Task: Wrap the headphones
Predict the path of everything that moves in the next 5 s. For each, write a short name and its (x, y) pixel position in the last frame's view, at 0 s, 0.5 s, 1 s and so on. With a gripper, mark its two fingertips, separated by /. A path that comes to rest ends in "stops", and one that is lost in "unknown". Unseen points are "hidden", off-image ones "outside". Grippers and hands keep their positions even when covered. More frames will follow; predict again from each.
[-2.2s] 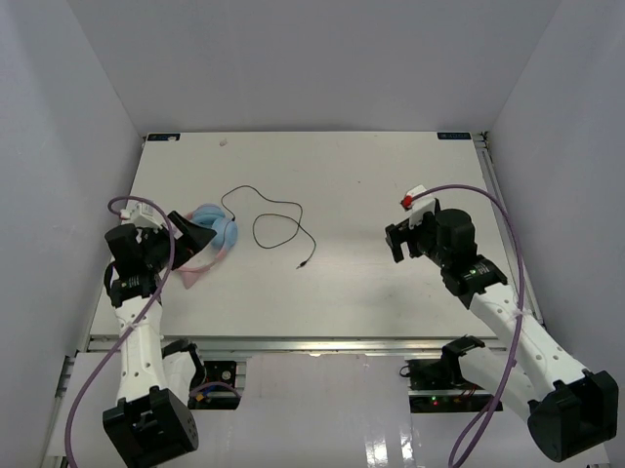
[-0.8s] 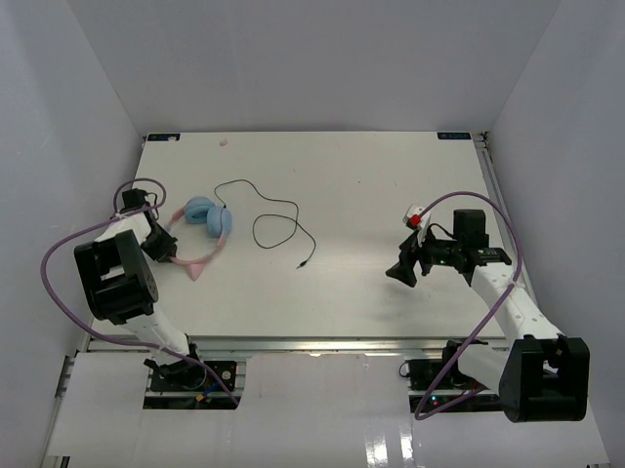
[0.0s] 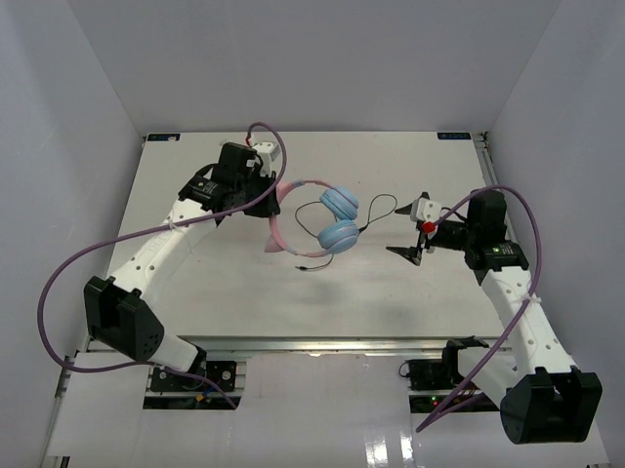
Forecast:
pink and blue cat-ear headphones: (314, 218) (323, 215) (328, 209) (327, 202) (327, 218) (344, 246) (369, 262) (370, 263) (367, 263) (372, 246) (373, 189)
thin black headphone cable: (340, 228) (345, 241) (351, 255) (360, 241) (374, 220) (397, 235) (391, 254) (396, 254) (395, 258) (387, 247) (378, 210)
robot's left gripper: (275, 209)/(279, 210) (287, 202)/(291, 202) (289, 197)/(292, 198) (276, 184)/(281, 185) (280, 210)/(284, 211) (309, 229)/(313, 231) (337, 237)/(341, 240) (336, 238)/(339, 241) (334, 237)/(337, 240) (334, 218)/(338, 221) (339, 163)/(343, 164)
robot's right gripper: (386, 246)/(394, 212) (379, 219)/(389, 186) (361, 226)/(368, 194) (366, 224)/(368, 216) (396, 167)/(397, 166) (373, 187)/(373, 187) (363, 207)/(363, 207) (367, 207)/(367, 206) (360, 216)/(361, 213) (350, 232)/(350, 220) (344, 251)/(341, 239)

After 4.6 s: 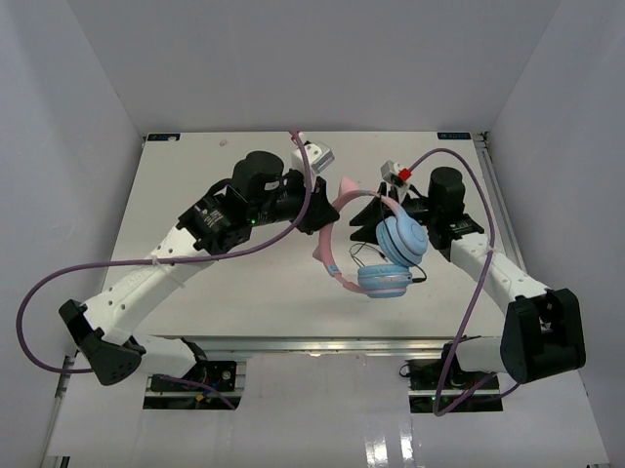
pink and blue cat-ear headphones: (374, 242) (373, 175) (352, 134) (329, 130) (348, 202) (359, 246) (361, 261) (360, 255) (358, 241) (362, 235) (363, 231)
thin black headphone cable: (385, 244) (376, 201) (358, 178) (343, 179) (360, 222) (370, 243) (371, 250) (368, 248) (364, 238) (367, 231) (370, 225)
robot's left gripper: (337, 212)/(340, 215) (334, 157)/(339, 158) (295, 129)/(300, 127) (270, 134)/(275, 133) (312, 197)/(316, 198) (330, 225)/(333, 227) (338, 233)/(342, 236) (328, 227)/(332, 229) (327, 207)/(331, 209) (330, 202)/(334, 205) (330, 199)/(334, 202)
robot's right gripper: (349, 236)/(348, 223) (344, 252)/(342, 241) (346, 251)/(345, 250) (352, 230)/(352, 230) (389, 200)/(389, 199) (391, 203)/(392, 201) (388, 200)/(390, 196) (382, 212)/(394, 189) (371, 242)/(378, 221) (343, 236)/(346, 222) (348, 225)/(348, 225)

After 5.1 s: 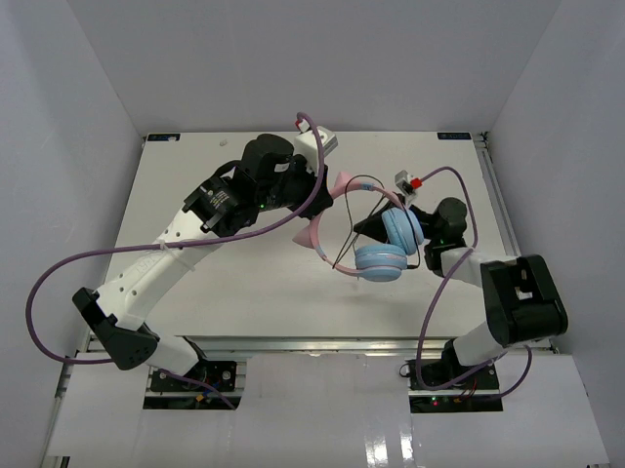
pink and blue cat-ear headphones: (362, 230) (357, 239) (371, 210) (371, 177) (368, 166) (358, 183) (352, 222) (352, 252) (353, 264) (351, 271) (349, 272)
thin black headphone cable: (370, 224) (375, 231) (378, 209) (374, 190) (371, 180) (366, 192) (363, 227) (363, 256) (360, 263) (356, 268) (354, 269)
robot's left gripper: (329, 199)/(333, 201) (323, 209)/(327, 212) (335, 184)/(339, 186) (317, 170)/(322, 169) (316, 167)/(320, 166) (317, 178)/(322, 178) (313, 209)/(318, 209) (323, 238)/(327, 240) (323, 252)/(327, 254) (321, 258)/(324, 259) (316, 259)/(320, 260)
robot's right gripper: (354, 226)/(354, 225) (400, 203)/(400, 203) (366, 225)/(366, 225) (361, 236)/(361, 236) (361, 238)/(362, 237) (360, 236)/(360, 235) (364, 247)/(364, 246) (362, 259)/(362, 257) (369, 249)/(370, 238) (366, 246)/(368, 233) (369, 241)/(374, 217)

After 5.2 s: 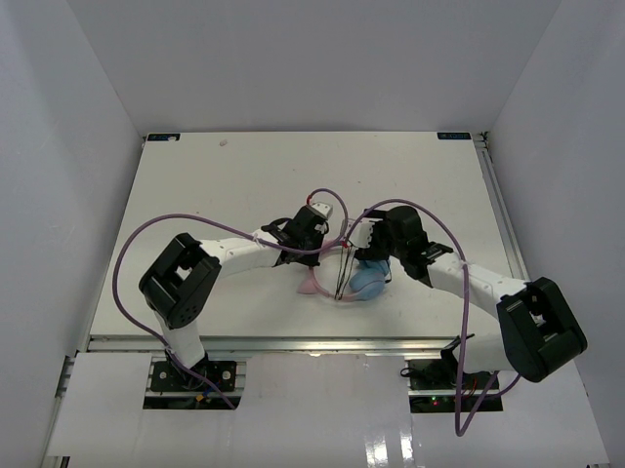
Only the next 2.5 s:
robot's left gripper: (312, 258)/(316, 259) (311, 259)/(315, 260) (311, 258)/(315, 260) (314, 260)/(317, 261) (309, 262)/(313, 263) (288, 244)/(316, 248)
robot's right gripper: (370, 241)/(376, 215) (372, 237)/(381, 209) (374, 239)/(385, 212) (374, 244)/(383, 217) (387, 239)/(397, 214) (395, 246)/(411, 220)

